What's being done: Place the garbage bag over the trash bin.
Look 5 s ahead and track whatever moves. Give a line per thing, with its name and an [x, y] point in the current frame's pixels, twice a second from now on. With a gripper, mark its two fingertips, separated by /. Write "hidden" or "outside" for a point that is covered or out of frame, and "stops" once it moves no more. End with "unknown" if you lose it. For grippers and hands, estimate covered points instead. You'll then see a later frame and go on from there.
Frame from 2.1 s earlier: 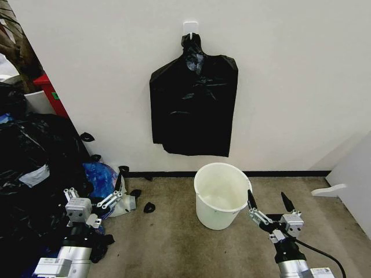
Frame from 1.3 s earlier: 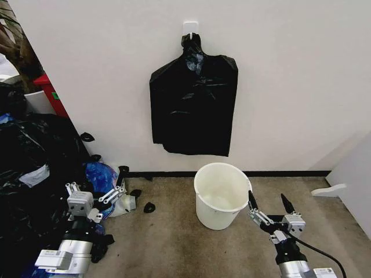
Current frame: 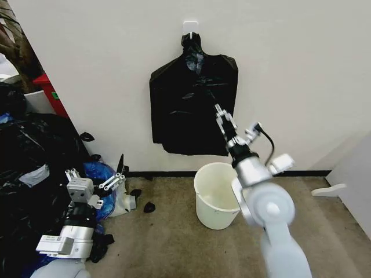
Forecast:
black garbage bag: [194, 103] [194, 103] [194, 103] [194, 103] [194, 103] [194, 102] [195, 103] [199, 109] [192, 109] [189, 107] [195, 107]
robot's left gripper: [85, 153]/[120, 156] [84, 155]/[119, 158] [84, 155]/[119, 158] [85, 156]/[119, 159] [87, 156]/[121, 159] [86, 155]/[120, 158] [85, 157]/[119, 159] [88, 158]/[121, 161] [87, 159]/[120, 162] [88, 157]/[122, 160] [89, 147]/[122, 150]
robot's right gripper: [218, 114]/[212, 98] [204, 79]/[199, 56] [202, 73]/[195, 50] [195, 61]/[191, 47] [193, 57]/[191, 51] [194, 69]/[193, 69] [191, 127]/[191, 127] [190, 160]/[190, 160] [190, 171]/[190, 171] [199, 127]/[198, 127] [207, 160]/[196, 162]

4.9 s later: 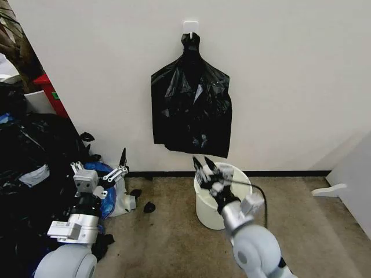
robot's left gripper: [90, 148]/[123, 152] [90, 148]/[122, 151] [90, 150]/[122, 152] [89, 151]/[121, 153] [89, 151]/[121, 152] [88, 148]/[120, 150] [99, 136]/[130, 141] [139, 112]/[164, 116] [172, 97]/[197, 100] [170, 90]/[194, 92] [171, 99]/[185, 99]
robot's right gripper: [200, 153]/[193, 153] [213, 124]/[188, 132] [192, 104]/[166, 113] [203, 103]/[181, 110] [210, 102]/[200, 105] [212, 99]/[211, 99] [215, 85]/[215, 85] [210, 88]/[210, 88] [216, 95]/[215, 95] [219, 98]/[219, 98] [228, 100]/[228, 100]

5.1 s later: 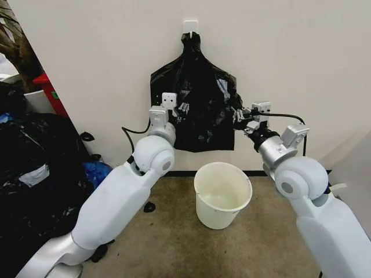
black garbage bag: [202, 104] [201, 109] [199, 113] [209, 131] [224, 134] [230, 140] [236, 142] [248, 132] [247, 144] [241, 150] [235, 146]
robot's left gripper: [172, 98]/[184, 98] [173, 92]/[174, 92] [169, 115]/[169, 115] [187, 113]/[187, 114] [203, 118]/[203, 118] [201, 132]/[201, 133] [202, 125]/[203, 125] [213, 109]/[213, 109] [208, 114]/[208, 114] [196, 116]/[196, 116] [200, 101]/[200, 101]
robot's right gripper: [230, 101]/[230, 101] [234, 101]/[234, 101] [234, 116]/[234, 116] [244, 110]/[244, 110] [268, 101]/[268, 101] [258, 126]/[258, 126] [282, 105]/[282, 105] [324, 73]/[324, 73] [298, 84]/[298, 84] [297, 80]/[297, 80] [277, 72]/[277, 72]

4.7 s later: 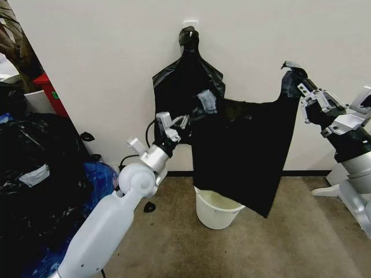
black garbage bag: [241, 145] [232, 147] [223, 148] [224, 160] [231, 160] [226, 171] [227, 173] [227, 175] [221, 185] [220, 189] [219, 190]
robot's left gripper: [198, 106]/[198, 106] [200, 111]/[200, 111] [186, 113]/[186, 113] [190, 133]/[190, 133] [199, 153]/[199, 153] [198, 168]/[198, 168] [187, 178]/[187, 178] [183, 158]/[183, 158] [186, 183]/[186, 183] [179, 187]/[180, 187] [173, 177]/[174, 177]
robot's right gripper: [296, 75]/[296, 75] [259, 82]/[259, 82] [250, 90]/[250, 90] [253, 125]/[253, 125] [266, 124]/[266, 124] [257, 151]/[257, 151] [257, 156]/[256, 156] [263, 151]/[263, 151] [252, 167]/[252, 167] [260, 189]/[260, 189] [274, 187]/[274, 187]

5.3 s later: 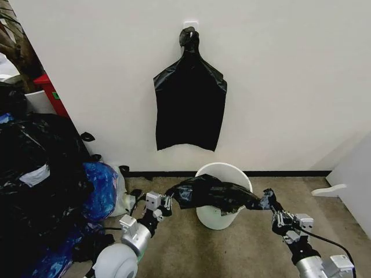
black garbage bag: [218, 195] [221, 202] [223, 197] [223, 198] [222, 197] stops
robot's left gripper: [175, 188]/[175, 188] [178, 202]/[178, 202] [176, 190]/[176, 190] [177, 199]/[177, 199] [177, 200]/[177, 200] [180, 199]/[180, 199] [177, 201]/[177, 201] [179, 202]/[180, 203] [183, 213]/[193, 220] [181, 218]/[196, 233] [178, 218]/[195, 233]
robot's right gripper: [270, 198]/[270, 198] [270, 220]/[270, 220] [281, 213]/[281, 213] [273, 213]/[273, 213] [271, 212]/[271, 211] [267, 201]/[267, 201] [253, 202]/[253, 202] [256, 203]/[253, 203] [266, 206]/[253, 208] [272, 211]/[252, 216] [278, 214]/[254, 220]

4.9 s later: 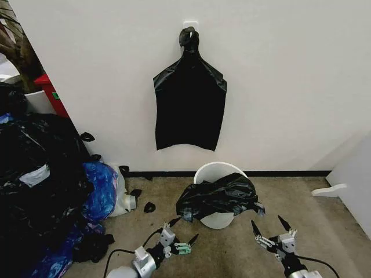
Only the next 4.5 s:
black garbage bag: [219, 197] [219, 197] [219, 197] [219, 197] [219, 197] [215, 195] [208, 193] [208, 196] [213, 197] [217, 202]
white trash bin: [221, 194] [221, 194] [221, 194] [221, 194] [221, 194] [219, 194] [215, 193] [219, 193] [226, 196] [232, 206]
robot's left gripper: [180, 219]/[196, 234] [164, 198]/[185, 207] [146, 187]/[168, 186] [145, 182]/[167, 182] [143, 178]/[166, 179] [140, 174]/[163, 175] [141, 172]/[164, 172] [138, 169]/[161, 169] [134, 164]/[157, 163] [107, 157]/[131, 153]
robot's right gripper: [276, 215]/[253, 221] [283, 181]/[258, 184] [281, 156]/[261, 158] [244, 149]/[230, 152] [239, 153]/[226, 159] [230, 159]/[219, 166] [221, 167]/[217, 169] [222, 168]/[222, 168] [233, 171]/[233, 171] [249, 187]/[249, 187]

